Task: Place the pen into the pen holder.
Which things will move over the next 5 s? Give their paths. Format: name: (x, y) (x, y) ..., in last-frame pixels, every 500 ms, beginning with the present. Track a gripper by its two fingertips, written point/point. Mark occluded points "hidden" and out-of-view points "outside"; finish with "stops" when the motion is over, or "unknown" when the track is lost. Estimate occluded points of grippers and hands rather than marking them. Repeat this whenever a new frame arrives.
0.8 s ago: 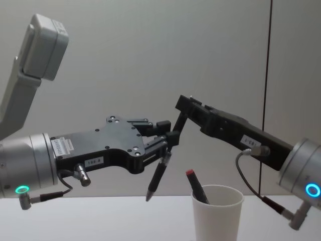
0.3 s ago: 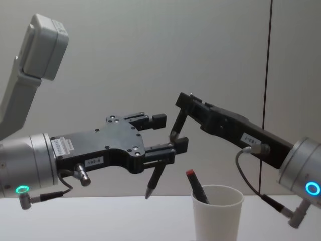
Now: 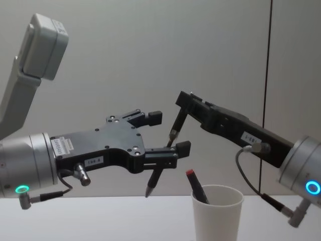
black ballpoint pen: (170, 144) (177, 136) (195, 118) (210, 115) (221, 122) (225, 129) (223, 137) (222, 171) (217, 199) (214, 206) (214, 206)
right gripper: (181, 98)/(190, 100) (187, 91)/(196, 93) (205, 75)/(214, 76) (216, 72)/(227, 71) (223, 83)/(234, 80) (225, 92)/(235, 89) (221, 101)/(231, 98) (218, 115)/(231, 110) (213, 123)/(236, 114) (210, 124)/(244, 112) (210, 124)/(247, 110)

